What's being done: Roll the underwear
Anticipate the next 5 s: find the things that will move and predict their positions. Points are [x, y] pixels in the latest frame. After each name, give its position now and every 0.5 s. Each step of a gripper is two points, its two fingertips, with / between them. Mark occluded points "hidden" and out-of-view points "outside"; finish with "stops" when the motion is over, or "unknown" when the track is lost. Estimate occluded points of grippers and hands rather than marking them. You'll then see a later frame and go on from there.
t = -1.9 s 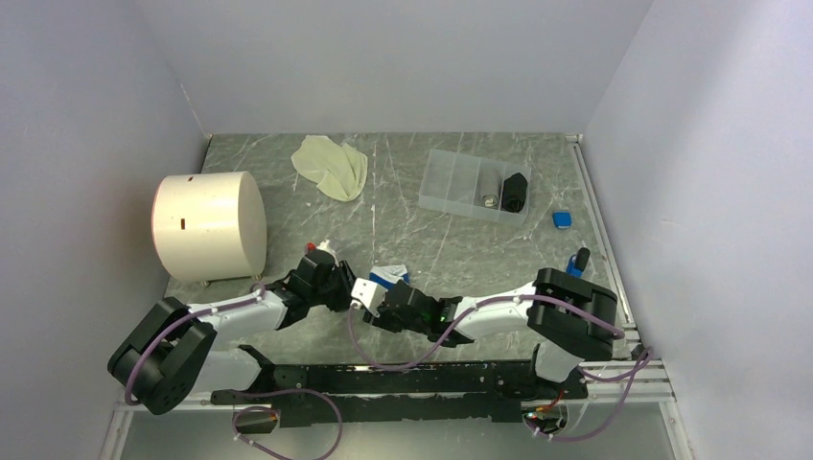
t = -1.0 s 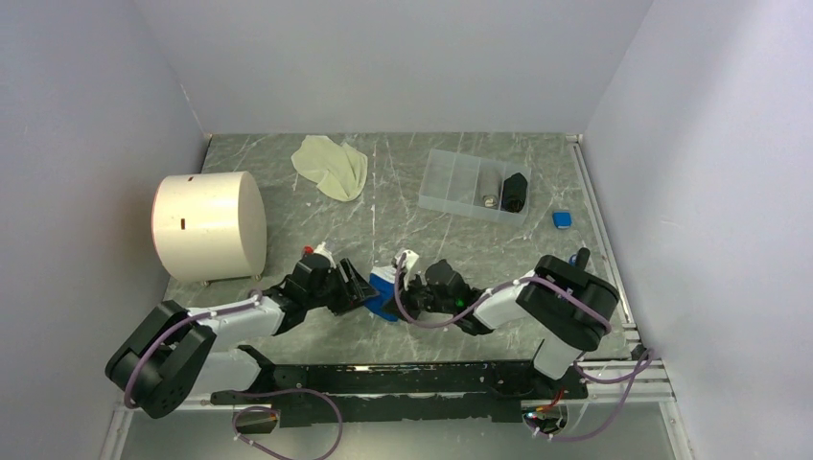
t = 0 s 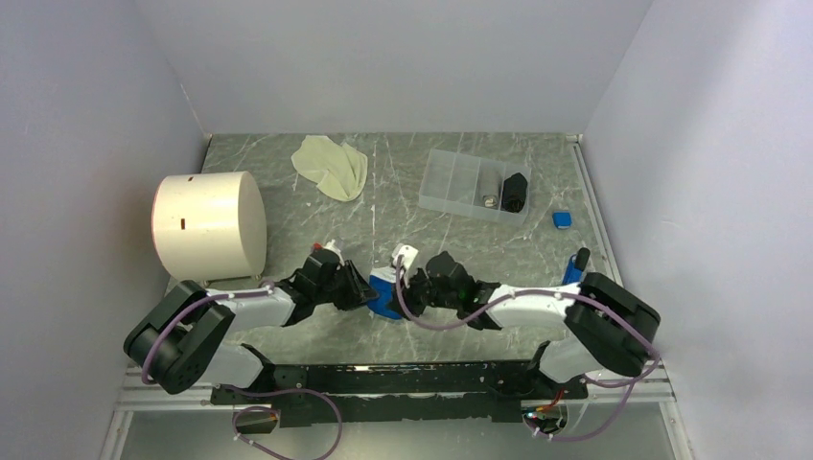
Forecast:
blue underwear with white waistband: [386, 292] [386, 289] [384, 288] [376, 297] [375, 299] [375, 299] [373, 300] [371, 301] [373, 301] stops
robot's left gripper: [373, 299]/[378, 296] [372, 298]/[377, 296] [365, 297]/[375, 291] [349, 301]/[367, 288] [353, 299]/[369, 288] [362, 298]/[366, 295] [361, 299]/[365, 296] [352, 303]/[365, 295] [345, 308]/[360, 298] [352, 303]/[366, 295] [360, 297]/[372, 291]
robot's right gripper: [385, 306]/[392, 294] [390, 318]/[395, 302] [385, 309]/[385, 308] [375, 313]/[376, 312] [376, 312]/[377, 311] [377, 312]/[381, 306] [371, 320]/[378, 302] [373, 312]/[375, 309] [374, 312]/[376, 310] [377, 310]/[378, 309] [375, 309]/[387, 299]

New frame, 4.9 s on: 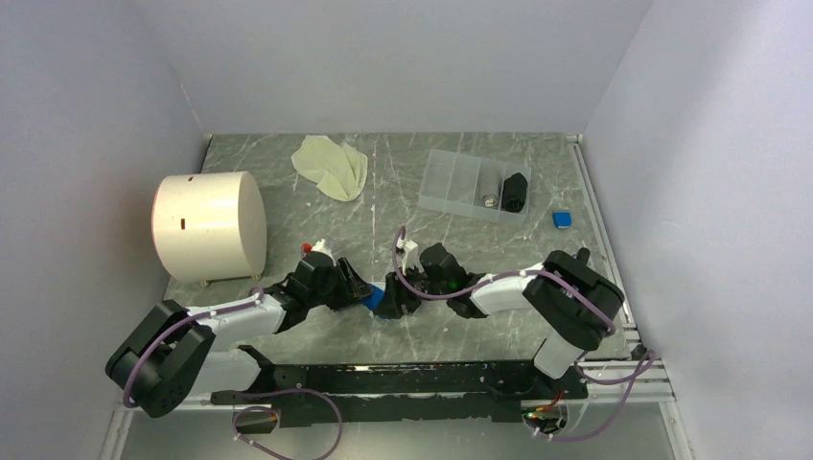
blue underwear with white waistband: [379, 301] [380, 302] [380, 304] [382, 301] [382, 298] [385, 294] [388, 290] [386, 288] hidden [399, 262] [412, 240]
robot's left gripper: [360, 297]/[372, 290] [364, 295]/[374, 289] [361, 296]/[376, 289] [363, 291]/[378, 285] [370, 287]/[379, 283] [368, 286]/[385, 279] [372, 284]/[388, 277] [377, 282]/[386, 278] [377, 282]/[386, 277] [368, 283]/[385, 273] [332, 270]/[358, 260]
robot's right gripper: [374, 310]/[386, 301] [379, 304]/[389, 290] [381, 301]/[384, 298] [385, 298]/[388, 293] [379, 305]/[395, 280] [387, 305]/[392, 295] [389, 301]/[394, 295] [382, 301]/[399, 281] [380, 302]/[396, 281] [388, 291]/[394, 284] [411, 254]/[419, 250]

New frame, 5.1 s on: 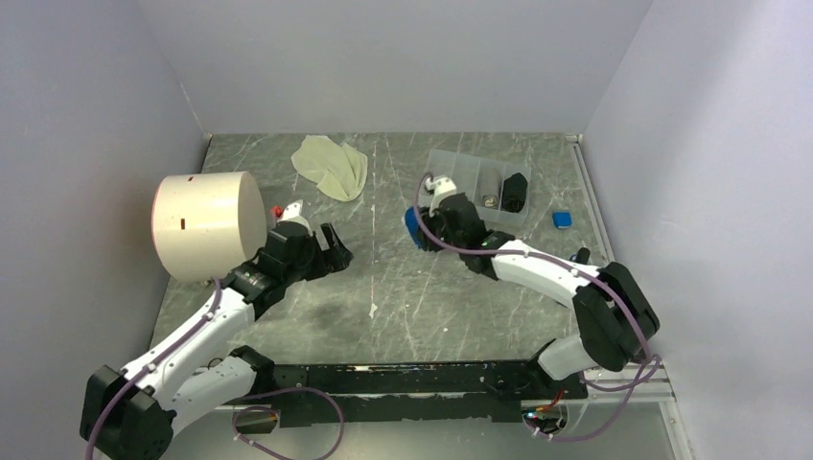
blue underwear with white waistband: [419, 227] hidden hidden [462, 187] stops
robot's left gripper: [321, 263]/[351, 254] [297, 250]/[334, 246] [289, 249]/[327, 247] [287, 251]/[325, 249] [288, 253]/[326, 251] [288, 253]/[326, 251] [287, 253]/[325, 251] [285, 252]/[323, 250] [275, 251]/[314, 247] stops
robot's right gripper: [418, 234]/[426, 231] [475, 179]/[485, 180] [468, 174]/[477, 176] [460, 185]/[468, 186] [455, 177]/[476, 182] [459, 175]/[474, 178] [461, 182]/[468, 183] [446, 164]/[465, 166] [368, 174]/[382, 172] [335, 196]/[350, 190] [340, 203]/[348, 198]

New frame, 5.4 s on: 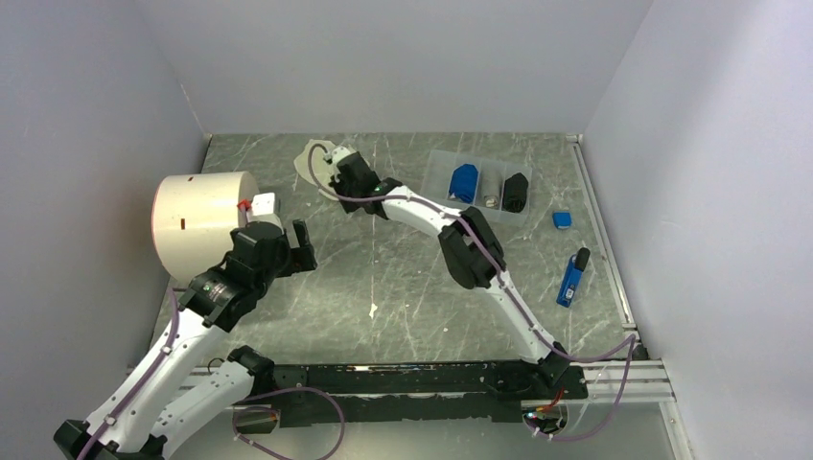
pale yellow underwear: [329, 169] [353, 228] [370, 254] [423, 260] [423, 260] [423, 261] [423, 261] [410, 256] [388, 276] [392, 295] [414, 299]
robot's left gripper: [272, 253]/[311, 247] [250, 255]/[289, 243] [263, 253]/[302, 245] [302, 255]/[338, 257] [288, 253]/[325, 252] [276, 251]/[315, 247] [274, 252]/[313, 248] [271, 252]/[309, 247] [253, 258]/[292, 247] [274, 249]/[312, 245] [331, 260]/[363, 262]
robot's right gripper: [343, 202]/[343, 202] [344, 183]/[344, 183] [403, 226]/[403, 226] [460, 250]/[475, 252] [397, 230]/[415, 226] [358, 238]/[377, 226] [376, 235]/[379, 232] [386, 217]/[386, 217] [384, 234]/[385, 234] [439, 247]/[439, 247] [464, 267]/[468, 268]

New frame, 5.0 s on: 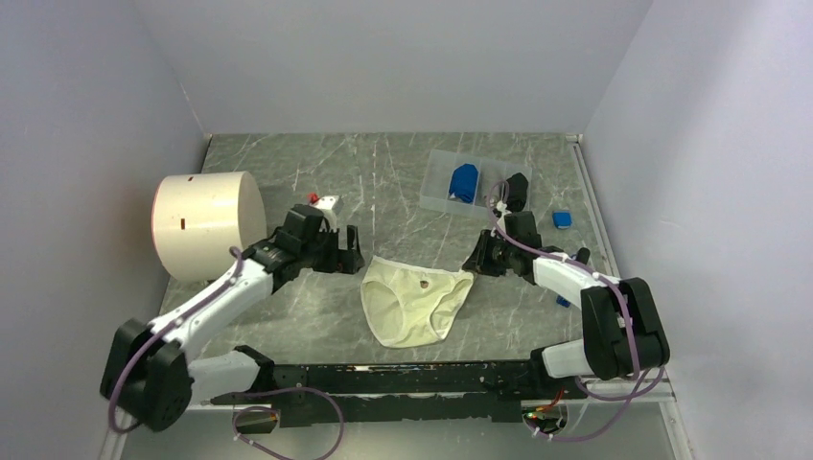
pale yellow underwear: [414, 299] [417, 300] [417, 300] [417, 300] [417, 299] [407, 261] [397, 294] [401, 295] [403, 290] [403, 284] [403, 282]
robot's left gripper: [332, 260]/[363, 262] [359, 261]/[382, 266] [363, 262]/[381, 267] [371, 262]/[379, 265] [375, 262]/[375, 262] [350, 234]/[350, 234] [317, 258]/[317, 258] [343, 268]/[343, 268] [331, 242]/[354, 245] [327, 251]/[356, 252] [318, 283]/[347, 280]
robot's right gripper: [464, 267]/[468, 268] [470, 249]/[485, 253] [472, 255]/[492, 262] [476, 268]/[487, 272] [475, 261]/[475, 261] [469, 239]/[469, 239] [470, 255]/[470, 255] [457, 252]/[458, 252] [450, 221]/[463, 224] [449, 252]/[451, 252] [445, 262]/[448, 262]

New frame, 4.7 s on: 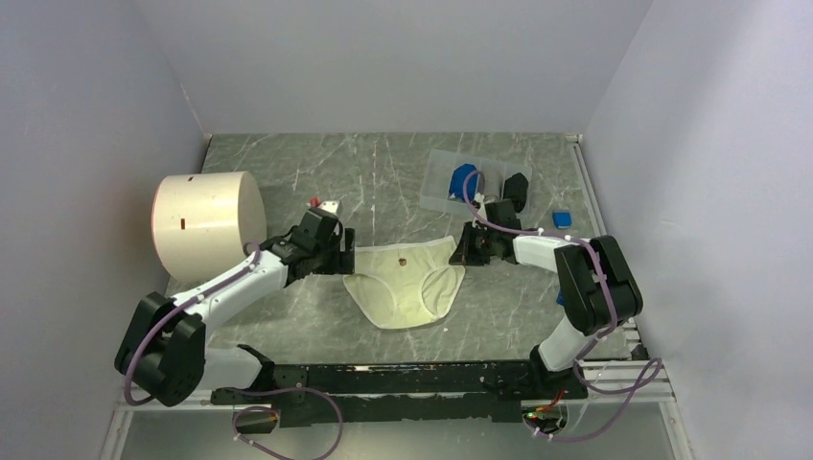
robot's left gripper: [323, 264]/[353, 265] [324, 285]/[350, 280] [335, 281]/[349, 273] [340, 273]/[347, 268] [343, 271]/[346, 269] [341, 274]/[345, 271] [341, 274]/[345, 272] [347, 273]/[349, 272] [340, 273]/[349, 267] [345, 274]/[348, 272] [343, 278]/[343, 278]
robot's right gripper: [451, 261]/[451, 261] [438, 254]/[442, 254] [406, 254]/[409, 253] [384, 253]/[387, 252] [358, 250]/[366, 249] [341, 254]/[349, 252] [342, 256]/[352, 253] [347, 254]/[350, 253] stops

